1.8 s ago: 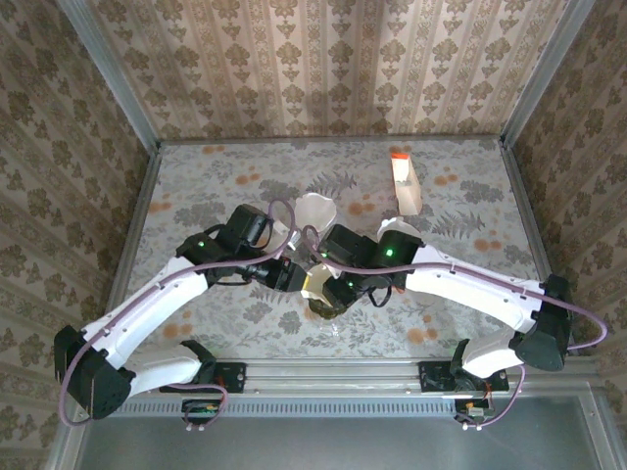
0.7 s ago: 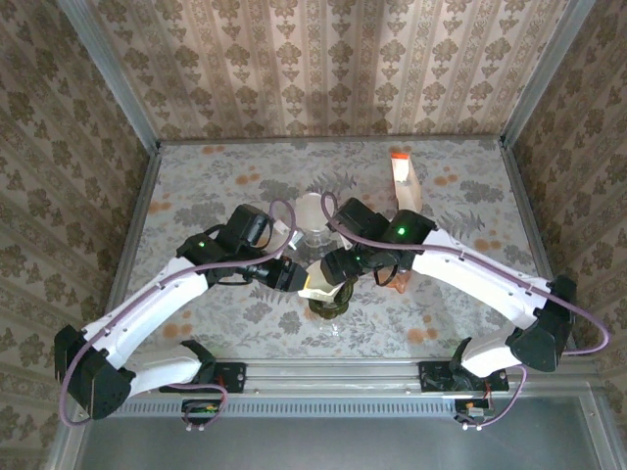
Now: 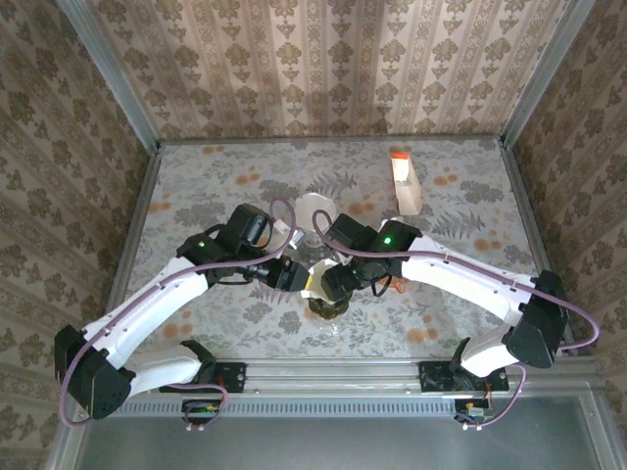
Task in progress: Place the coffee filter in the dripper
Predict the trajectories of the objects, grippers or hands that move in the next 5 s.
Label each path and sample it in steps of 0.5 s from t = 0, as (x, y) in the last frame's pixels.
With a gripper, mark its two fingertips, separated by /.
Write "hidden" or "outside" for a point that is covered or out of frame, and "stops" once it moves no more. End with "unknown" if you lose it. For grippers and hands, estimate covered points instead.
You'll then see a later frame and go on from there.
robot's right gripper: (332, 290)/(359, 276) (334, 296)/(360, 282) (334, 298)/(361, 284) (333, 297)/(360, 284) (337, 290)/(364, 276) (333, 295)/(359, 279) (339, 285)/(365, 270) (341, 285)/(368, 271) (325, 294)/(355, 277) (321, 300)/(349, 283) (321, 299)/(349, 281)

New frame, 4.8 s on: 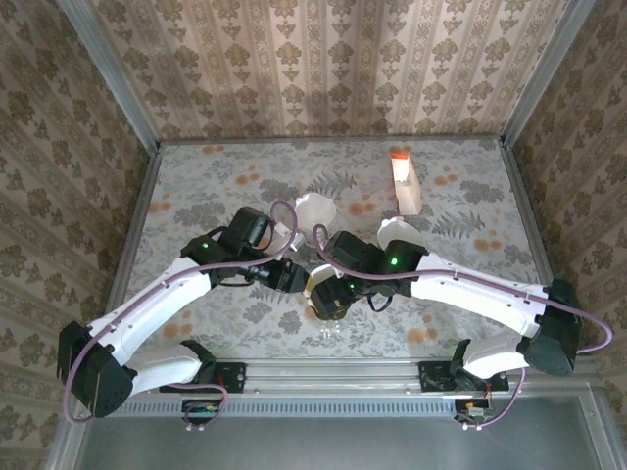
robot's left gripper: (304, 282)/(310, 285) (304, 282)/(311, 284) (305, 282)/(311, 284) (304, 281)/(312, 285) (302, 284)/(311, 287) (301, 291)/(305, 292) (300, 290)/(305, 291) (300, 289)/(305, 291) (299, 288)/(307, 291) (292, 281)/(308, 288) (267, 253)/(293, 259)
robot's right gripper: (319, 300)/(348, 283) (330, 291)/(360, 275) (332, 295)/(361, 280) (330, 296)/(359, 282) (329, 295)/(358, 282) (329, 295)/(358, 282) (328, 295)/(357, 281) (327, 282)/(359, 268) (341, 272)/(374, 260) (344, 268)/(377, 256) (354, 252)/(394, 241)

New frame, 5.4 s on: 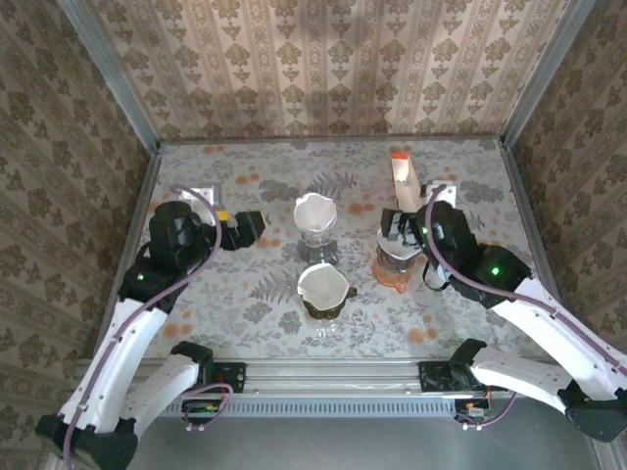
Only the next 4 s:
robot's left gripper: (228, 214)/(260, 214) (179, 210)/(211, 197) (177, 232)/(210, 227) (182, 227)/(216, 224) (182, 222)/(216, 218) stops
robot's right gripper: (391, 211)/(434, 211) (429, 199)/(470, 212) (430, 202)/(469, 216) (432, 202)/(472, 216) (441, 203)/(481, 215) (456, 209)/(493, 220) (437, 212)/(471, 220) (425, 223)/(459, 226) (427, 216)/(461, 220)

